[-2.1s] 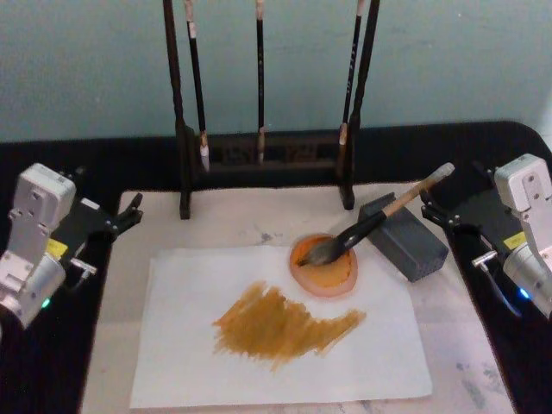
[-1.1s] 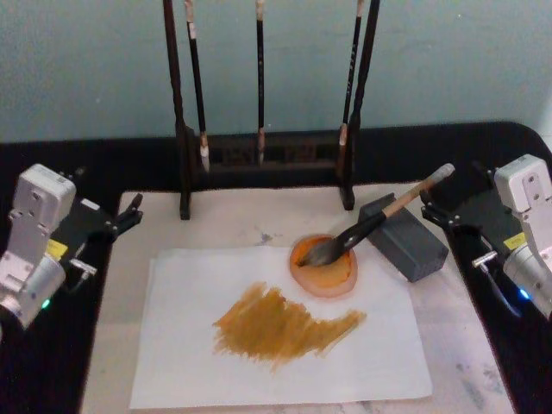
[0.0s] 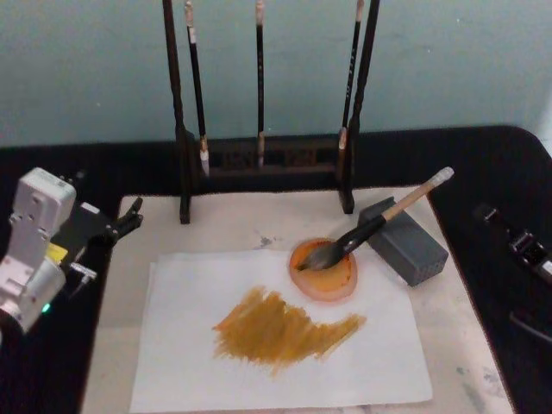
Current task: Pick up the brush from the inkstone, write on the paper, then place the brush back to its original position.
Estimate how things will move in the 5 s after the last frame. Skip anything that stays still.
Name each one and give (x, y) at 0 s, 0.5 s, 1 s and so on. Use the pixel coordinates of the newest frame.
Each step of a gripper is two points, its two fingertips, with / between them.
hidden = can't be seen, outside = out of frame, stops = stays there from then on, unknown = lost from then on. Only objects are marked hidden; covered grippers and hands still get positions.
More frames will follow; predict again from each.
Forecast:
large calligraphy brush with wooden handle: (373, 219) (373, 219) (373, 219) (373, 219) (373, 219) (373, 221) (376, 212) (360, 184) (340, 153) (304, 188) (301, 248)
robot's right gripper: (480, 203)/(501, 227) (444, 173)/(460, 200) (425, 161)/(441, 189) (418, 156)/(435, 184) (421, 162)/(432, 179) (427, 169)/(430, 174) (426, 164)/(429, 169) (425, 122)/(428, 127) (370, 67)/(376, 68) (303, 102)/(310, 96) (292, 162)/(299, 155)

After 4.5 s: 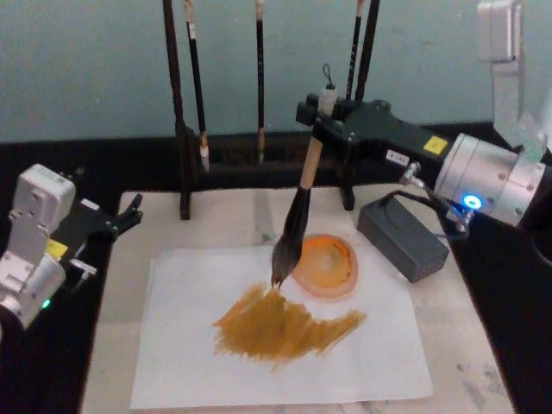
large calligraphy brush with wooden handle: (304, 188) (301, 248) (313, 266) (325, 259) (325, 239) (317, 241) (307, 249) (315, 246) (317, 240) (313, 239) (308, 239)
robot's right gripper: (303, 102)/(310, 96) (292, 162)/(299, 155) (302, 187)/(308, 181) (319, 181)/(326, 174) (323, 160)/(330, 153) (287, 160)/(294, 153) (291, 177)/(298, 170) (315, 174)/(322, 168) (316, 164)/(324, 158) (300, 166)/(308, 159) (293, 164)/(301, 157)

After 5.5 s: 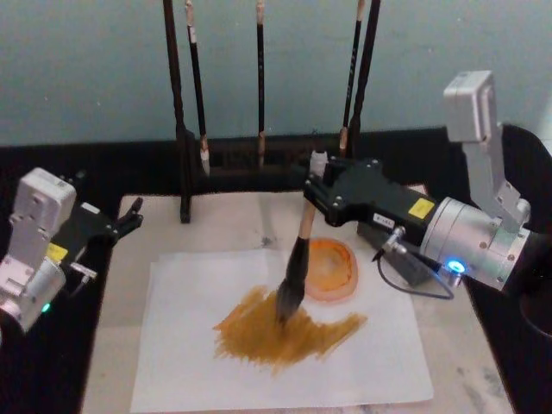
large calligraphy brush with wooden handle: (303, 239) (344, 218) (385, 198) (374, 211) (369, 210) stops
robot's right gripper: (294, 161)/(301, 154) (399, 102)/(405, 103) (439, 134)/(443, 140) (433, 156)/(436, 162) (424, 159)/(427, 165) (422, 157)/(426, 163) (422, 158)/(425, 164) (417, 152)/(427, 169) (413, 145)/(432, 176) (420, 148)/(440, 180) (428, 157)/(477, 156)

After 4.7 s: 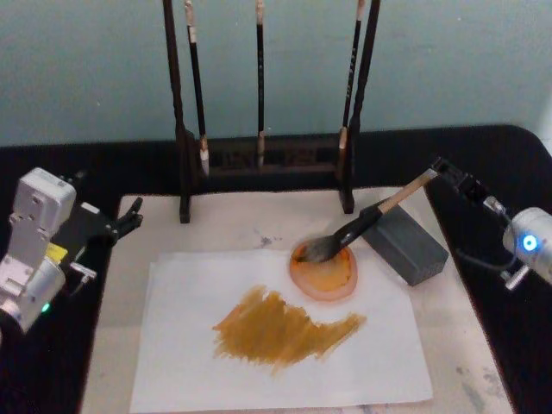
robot's right gripper: (432, 154)/(460, 181) (417, 177)/(471, 162) (400, 204)/(453, 184) stops

